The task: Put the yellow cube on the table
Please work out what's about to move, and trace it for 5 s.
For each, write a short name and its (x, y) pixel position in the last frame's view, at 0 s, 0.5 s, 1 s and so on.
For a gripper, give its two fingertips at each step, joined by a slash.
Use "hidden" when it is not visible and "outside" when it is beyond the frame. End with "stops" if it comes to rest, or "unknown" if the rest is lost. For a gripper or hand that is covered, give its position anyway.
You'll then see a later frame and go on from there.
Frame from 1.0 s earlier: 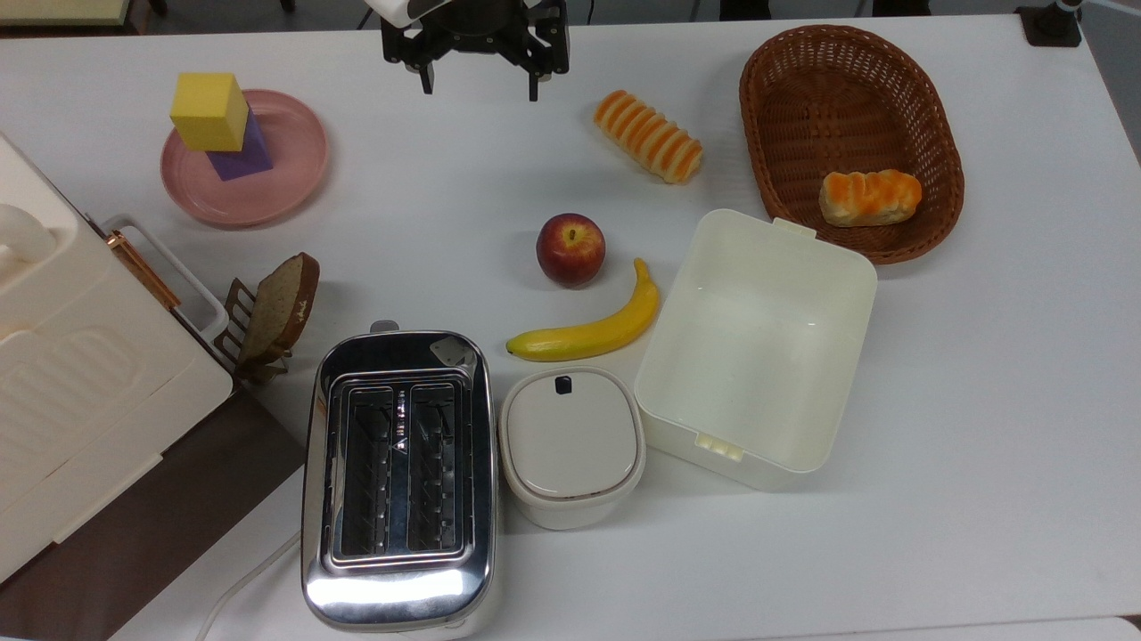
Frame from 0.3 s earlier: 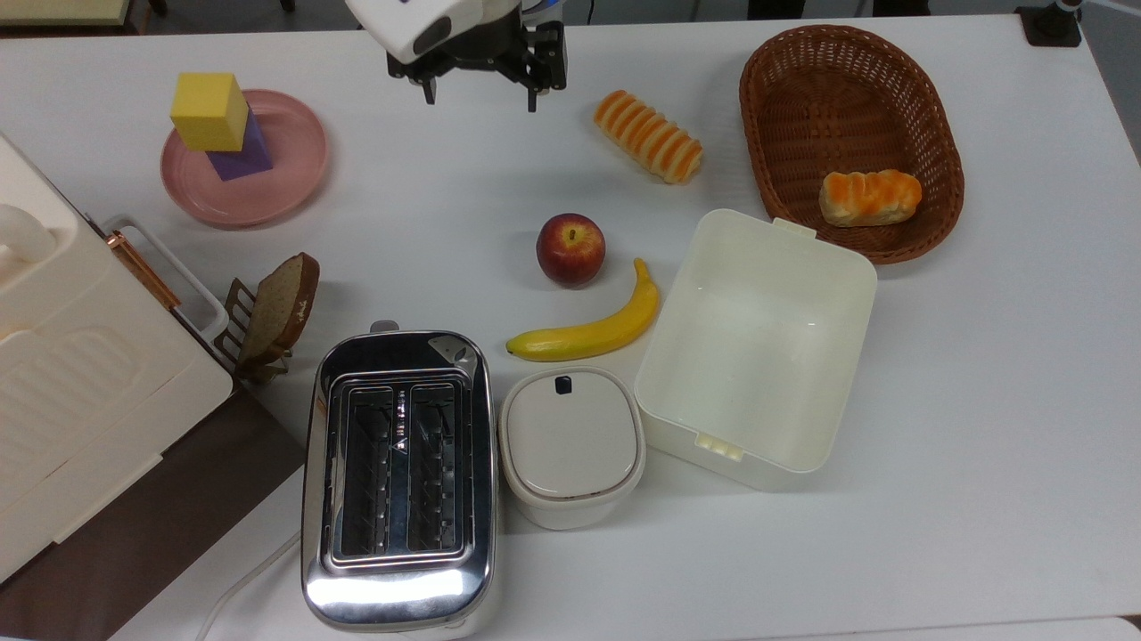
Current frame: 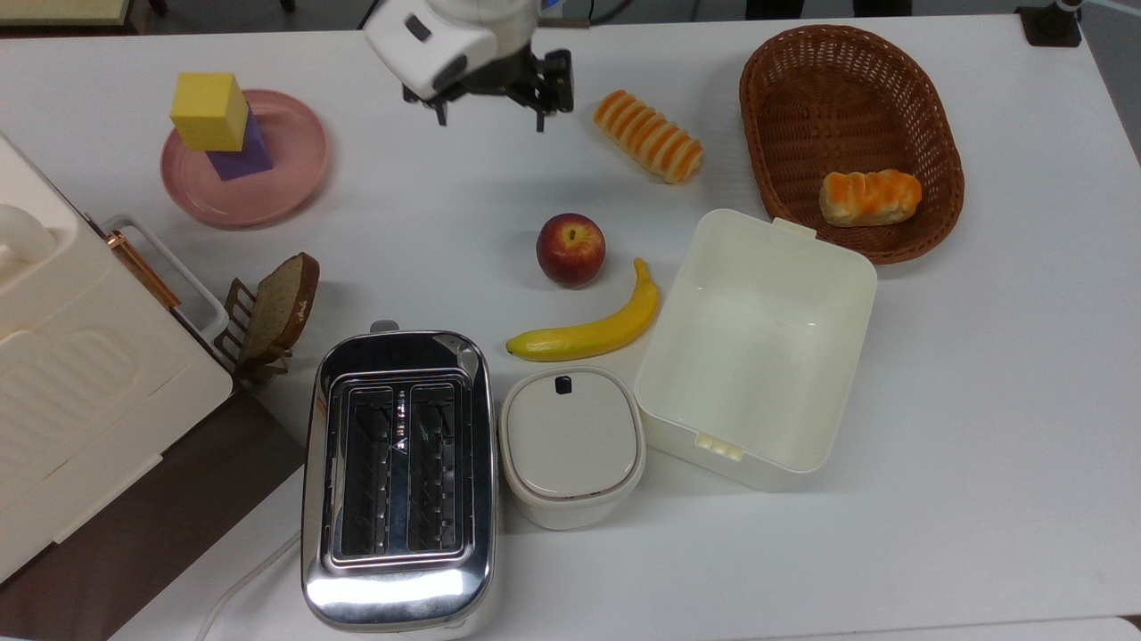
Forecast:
yellow cube: (209, 112) (209, 112) (209, 112) (209, 112) (209, 112) (209, 112) (209, 112) (209, 112) (228, 116) (290, 129) (451, 178)
gripper: (446, 114)/(535, 121) (500, 179)/(582, 179) (507, 199)/(586, 200) (474, 196)/(554, 202) (300, 168)/(384, 181) (179, 124)/(264, 131) (155, 101)/(237, 102) (149, 84)/(230, 84) (171, 100)/(239, 98) (265, 116)/(314, 112) (449, 170)/(493, 164)

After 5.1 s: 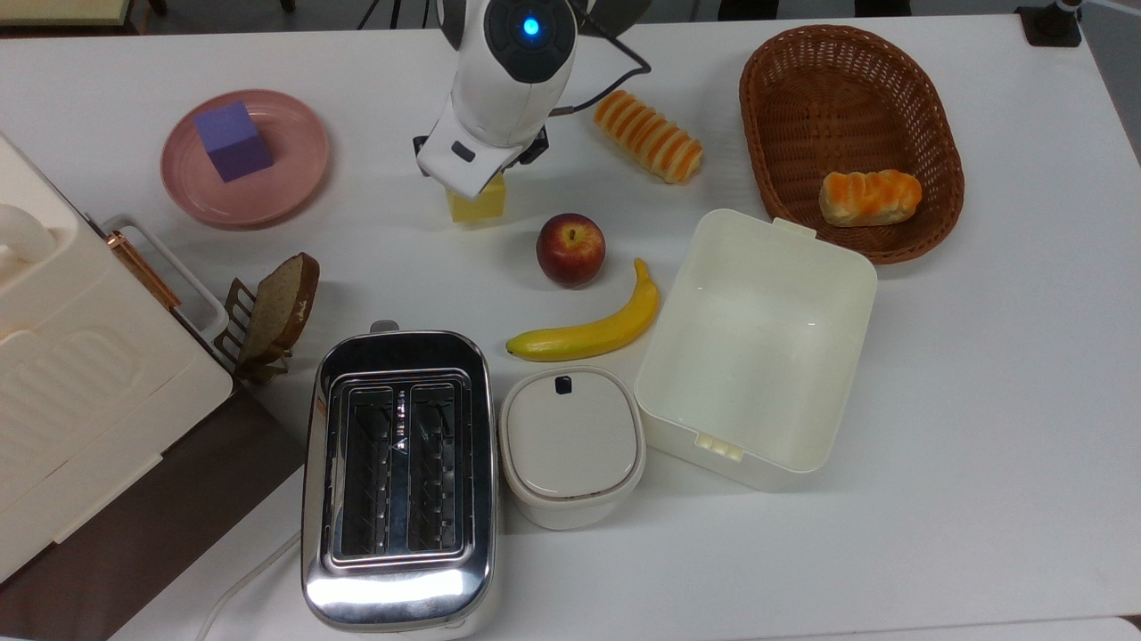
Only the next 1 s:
gripper: (447, 173)/(494, 168) (423, 174)/(501, 171) (379, 111)/(473, 125)

